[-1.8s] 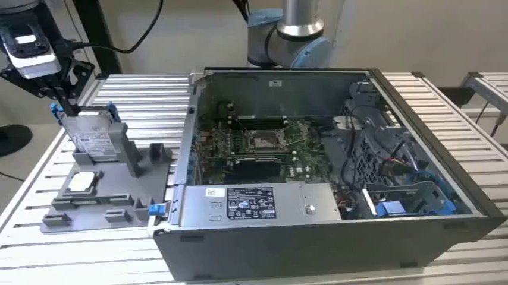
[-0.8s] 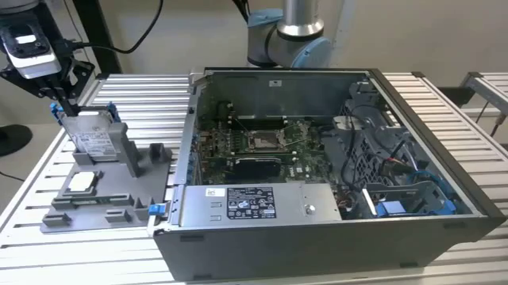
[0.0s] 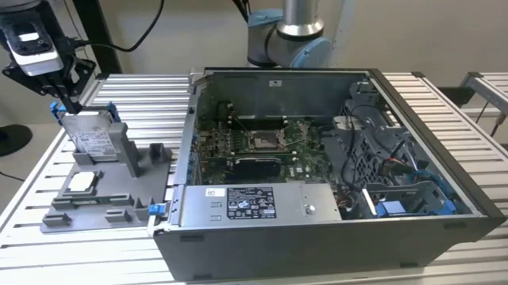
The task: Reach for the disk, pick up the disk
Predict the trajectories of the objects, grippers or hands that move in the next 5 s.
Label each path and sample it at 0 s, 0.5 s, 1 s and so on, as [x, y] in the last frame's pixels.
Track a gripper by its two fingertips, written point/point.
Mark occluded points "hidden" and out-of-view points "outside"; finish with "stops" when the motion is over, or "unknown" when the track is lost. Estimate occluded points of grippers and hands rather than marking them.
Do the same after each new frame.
black two-finger gripper: [73, 113]/[77, 113] [77, 107]/[81, 107] [77, 103]/[81, 103] [70, 103]/[74, 102] [63, 102]/[67, 101] stops

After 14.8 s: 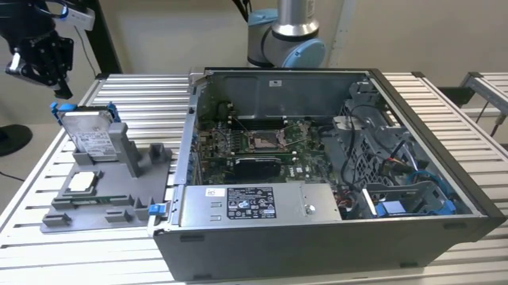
black two-finger gripper: [63, 99]/[67, 97] [63, 99]/[66, 97] [63, 99]/[65, 97] [62, 99]/[64, 97] [60, 100]/[64, 96] [58, 102]/[66, 94] [56, 104]/[68, 91] [55, 107]/[70, 90] [56, 109]/[71, 92] [57, 114]/[72, 96] [59, 118]/[74, 100]

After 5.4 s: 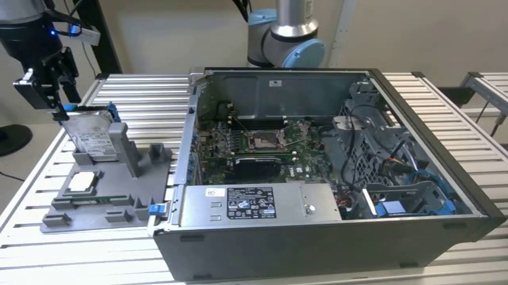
black two-finger gripper: [61, 120]/[75, 103] [63, 124]/[78, 106] [65, 127]/[79, 110] [67, 131]/[81, 113] [70, 134]/[83, 117] [72, 138]/[84, 120] [73, 140]/[86, 123] stops

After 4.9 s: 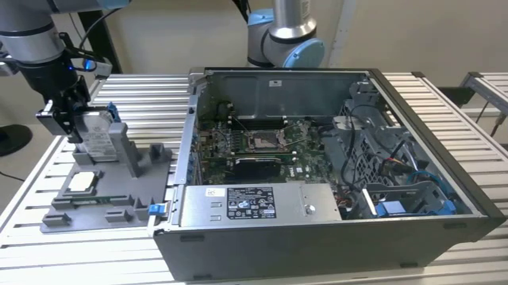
hard disk in blue caddy: [91, 132] [91, 132] [91, 132] [91, 132] [91, 132] [91, 132] [91, 131] [90, 129] [90, 128] [88, 125] [87, 122]
black two-finger gripper: [75, 143]/[88, 126] [75, 143]/[88, 126] [77, 142]/[87, 128] [79, 140]/[85, 131] [79, 140]/[85, 131] [79, 140]/[85, 131] [78, 138]/[84, 129] [77, 136]/[83, 127] [76, 134]/[82, 125] [74, 131]/[80, 121] [72, 128]/[78, 118]

